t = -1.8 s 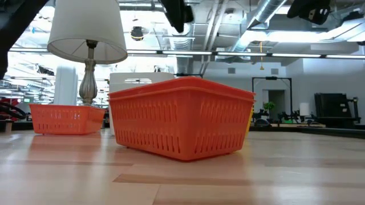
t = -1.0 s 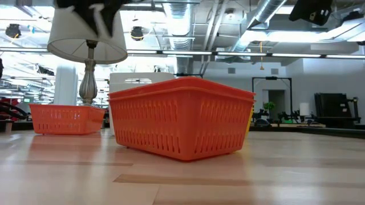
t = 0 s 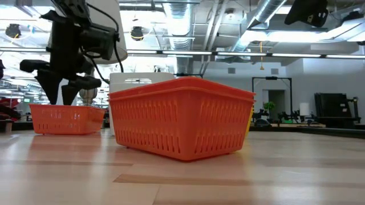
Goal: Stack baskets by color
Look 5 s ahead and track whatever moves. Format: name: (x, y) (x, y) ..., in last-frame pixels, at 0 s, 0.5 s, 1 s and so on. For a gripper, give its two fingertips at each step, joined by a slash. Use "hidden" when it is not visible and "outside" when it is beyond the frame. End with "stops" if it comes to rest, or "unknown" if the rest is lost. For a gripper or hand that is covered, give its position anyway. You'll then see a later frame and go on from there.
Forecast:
orange plastic basket: (67, 119) (72, 117) (76, 115) (95, 84) (116, 45) (138, 8) (146, 2) (159, 8) (181, 16) (192, 32) (191, 36)
robot's left gripper: (55, 104)/(66, 108) (49, 118)/(62, 121) (63, 117)/(63, 117) (77, 89)/(77, 89) (103, 52)/(103, 52) (131, 11)/(131, 11) (129, 7)/(129, 7) (129, 28)/(129, 28) (148, 38)/(148, 38) (148, 70)/(148, 70) (149, 73)/(149, 73)

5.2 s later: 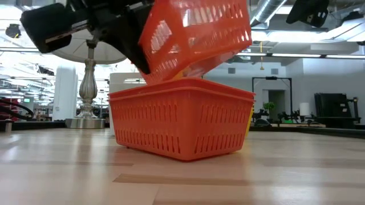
orange plastic basket: (193, 37) (185, 38) (177, 38) (165, 49) (163, 38) (157, 43) (153, 54) (151, 68) (149, 82) (142, 85) (137, 92)
pair of nested orange baskets: (182, 118) (182, 118) (182, 118) (182, 118) (182, 118) (169, 118) (157, 117) (149, 117) (142, 117) (138, 117) (136, 117)
robot's left gripper: (151, 72)/(151, 72) (155, 62)/(155, 62) (179, 42)/(179, 42) (190, 48)/(190, 48) (206, 23)/(206, 23) (202, 33)/(202, 33) (194, 58)/(194, 58) (175, 79)/(175, 79) (181, 71)/(178, 71) (168, 73)/(152, 72) (162, 68)/(161, 68)

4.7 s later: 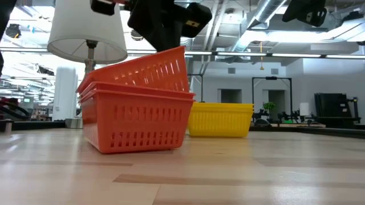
orange plastic basket: (137, 84) (137, 97) (137, 105) stops
robot's left gripper: (175, 57)/(166, 55) (164, 71)/(161, 71) outside outside outside (107, 13)/(107, 13) (95, 37)/(95, 37) (93, 59)/(93, 59) stops
robot's right gripper: (286, 19)/(286, 20) (286, 19)/(286, 20) outside outside outside outside (299, 32)/(299, 32) (289, 52)/(289, 53) (289, 56)/(289, 57) stops

